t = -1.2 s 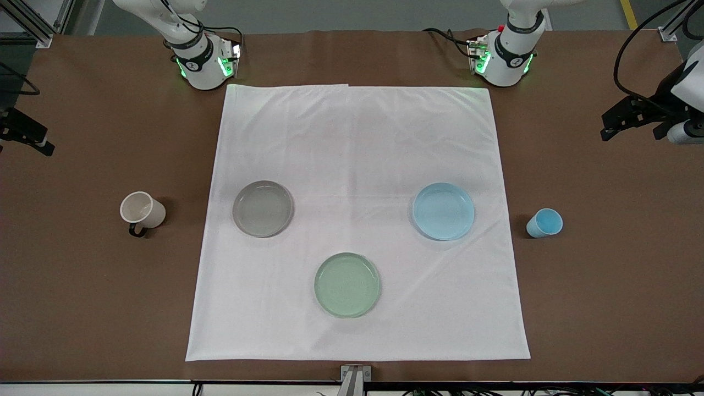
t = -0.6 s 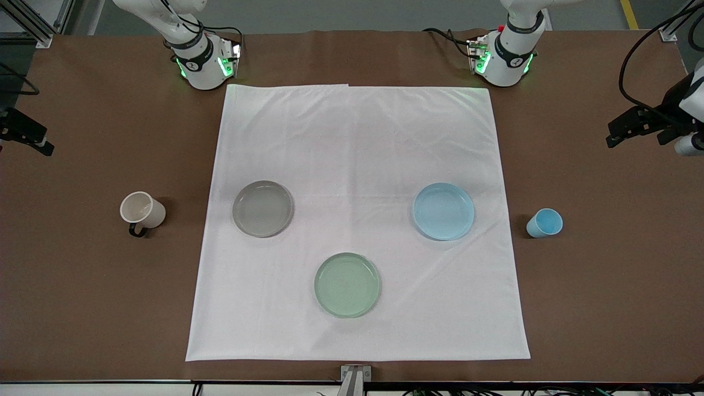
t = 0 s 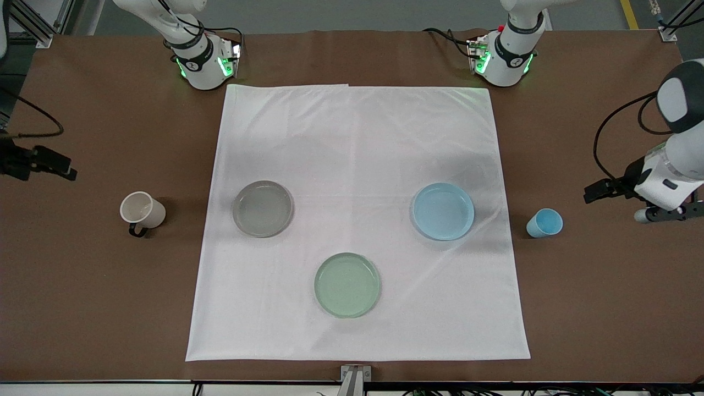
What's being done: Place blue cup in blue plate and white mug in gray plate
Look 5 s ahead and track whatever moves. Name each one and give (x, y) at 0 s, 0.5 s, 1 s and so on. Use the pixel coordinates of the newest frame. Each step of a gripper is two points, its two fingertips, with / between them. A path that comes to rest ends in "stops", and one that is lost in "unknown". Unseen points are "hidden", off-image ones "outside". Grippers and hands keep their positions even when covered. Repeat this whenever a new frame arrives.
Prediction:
blue cup: (544, 223) (544, 223) (544, 223) (538, 223) (508, 218) (462, 209) (452, 208) stops
white mug with black handle: (143, 211) (143, 211) (143, 211) (143, 211) (143, 211) (143, 211) (143, 211) (142, 210) (148, 203) (201, 191) (236, 192)
robot's left gripper: (588, 199)/(624, 195) (558, 217)/(583, 214) (550, 223)/(564, 221) (552, 224)/(553, 224) (511, 215)/(512, 215) (466, 208)/(467, 208) (454, 212)/(468, 208) (474, 232)/(505, 223) (527, 230)/(567, 222) (589, 202)/(634, 194) (619, 143)/(669, 140)
robot's right gripper: (29, 175)/(72, 175) (87, 229)/(119, 231) (113, 230)/(142, 233) (121, 232)/(146, 235) (128, 231)/(141, 232) (130, 230)/(140, 231) (128, 234)/(138, 234) (130, 234)/(136, 234) (136, 229)/(142, 229) (202, 216)/(209, 215) (246, 224)/(252, 223)

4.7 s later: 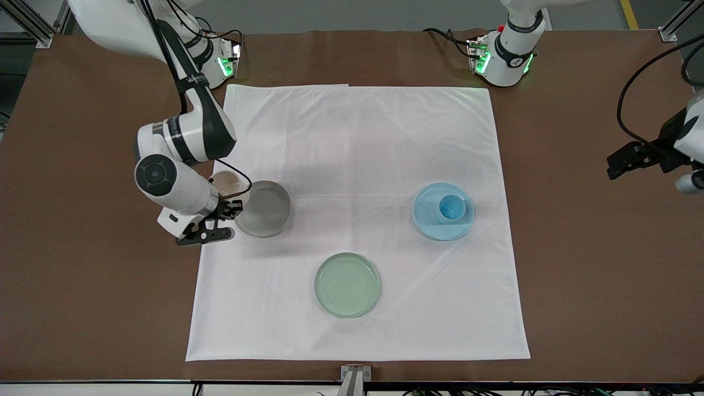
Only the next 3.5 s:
white mug with black handle: (229, 188) (241, 194) (253, 199) (260, 202) stops
robot's left gripper: (610, 177)/(658, 170) (613, 135)/(663, 132) (604, 125)/(652, 122) (591, 118)/(638, 118) stops
robot's right gripper: (223, 217)/(230, 216) (250, 226)/(256, 225) (251, 227)/(257, 226) (240, 220)/(264, 218) (144, 168)/(181, 168) (76, 160)/(115, 160) (31, 159)/(77, 159) (18, 157)/(66, 157)

